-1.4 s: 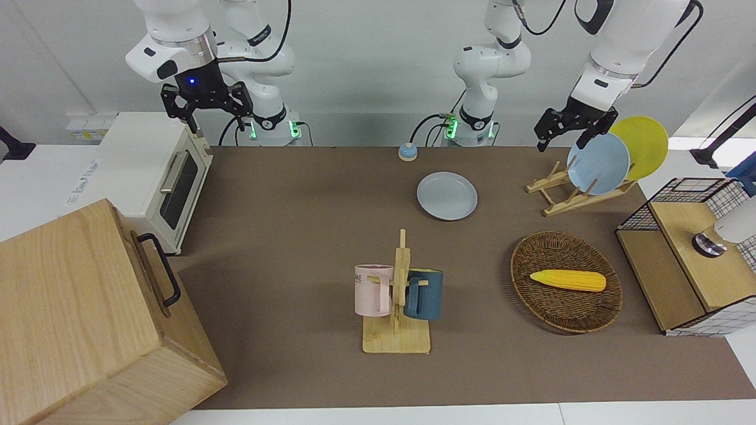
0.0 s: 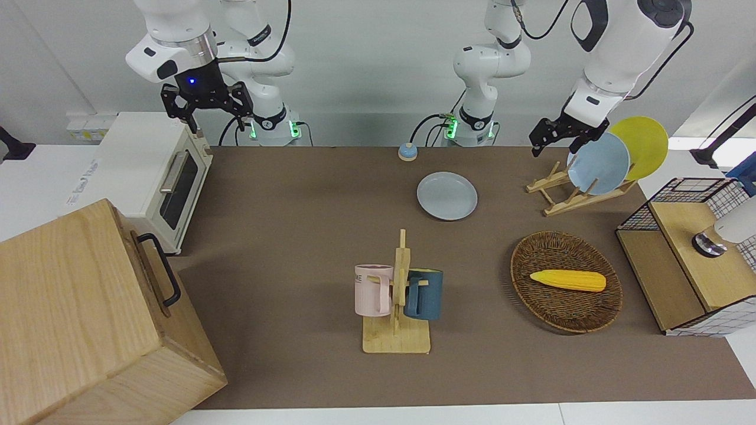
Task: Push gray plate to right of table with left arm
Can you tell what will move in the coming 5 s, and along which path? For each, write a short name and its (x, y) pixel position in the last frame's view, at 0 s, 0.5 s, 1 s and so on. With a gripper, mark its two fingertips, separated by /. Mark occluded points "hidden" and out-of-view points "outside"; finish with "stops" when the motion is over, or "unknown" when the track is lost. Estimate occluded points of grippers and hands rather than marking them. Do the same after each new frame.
gray plate: (446, 196) (446, 196) (446, 196) (446, 196) (446, 196) (446, 196) (447, 196) (447, 198) (432, 201) (408, 203) (384, 204)
robot's left gripper: (536, 154)/(571, 150) (521, 171)/(553, 167) (504, 182)/(533, 179) (481, 191)/(507, 188) (469, 195)/(494, 193) (465, 196)/(487, 195) (473, 197)/(475, 197) (473, 196)/(473, 196) (458, 197)/(459, 197) (435, 199)/(436, 199) (408, 199)/(409, 198)

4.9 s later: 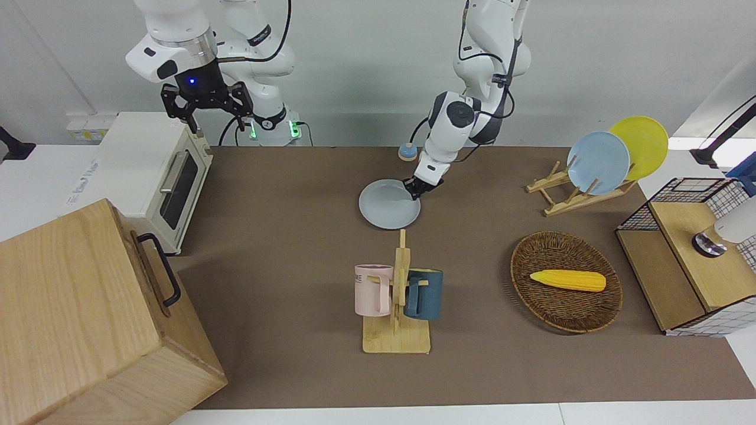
gray plate: (390, 204) (370, 205) (352, 205) (338, 206) (333, 207) stops
robot's left gripper: (414, 198)/(415, 198) (396, 200)/(396, 200) (380, 201)/(380, 201) (364, 201)/(365, 201) (358, 202)/(360, 202) (352, 202)/(361, 201) (350, 197)/(375, 194) (369, 190)/(395, 186) (427, 185)/(454, 182) (472, 179)/(501, 175) (500, 165)/(532, 160)

